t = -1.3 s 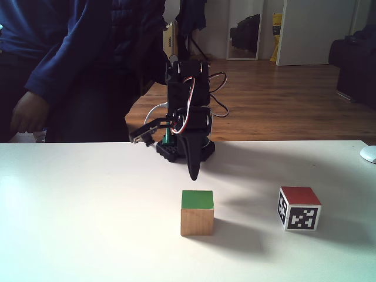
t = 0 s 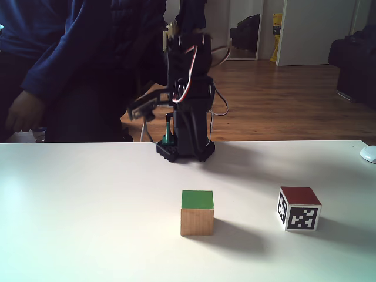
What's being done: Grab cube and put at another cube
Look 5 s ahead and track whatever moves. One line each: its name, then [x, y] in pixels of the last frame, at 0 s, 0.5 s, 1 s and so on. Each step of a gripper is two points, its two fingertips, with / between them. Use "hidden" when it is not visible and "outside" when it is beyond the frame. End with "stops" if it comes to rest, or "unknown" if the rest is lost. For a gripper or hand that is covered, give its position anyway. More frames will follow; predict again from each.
green-topped wooden cube: [197, 213] [197, 213] [197, 213] [197, 213] [197, 213] [196, 214] [217, 194] [250, 160] [279, 164] [304, 177] [311, 179]
gripper: [199, 159]/[201, 155] [197, 158]/[198, 158] [192, 180]/[190, 197] [198, 184]/[197, 209] [193, 198]/[190, 228] [194, 208]/[191, 232] [193, 211]/[190, 228] [236, 157]/[243, 164] [269, 163]/[281, 174] [296, 175]/[312, 189] [298, 179]/[314, 193]

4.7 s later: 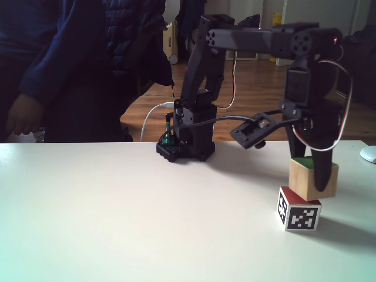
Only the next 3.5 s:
green-topped wooden cube: [313, 177] [309, 179] [306, 181] stops
gripper: [301, 175]/[317, 189] [296, 178]/[311, 193] [292, 174]/[310, 194] [297, 152]/[324, 175] [253, 103]/[269, 92] [194, 165]/[194, 163] [193, 179]/[193, 179] [189, 179]/[189, 179]

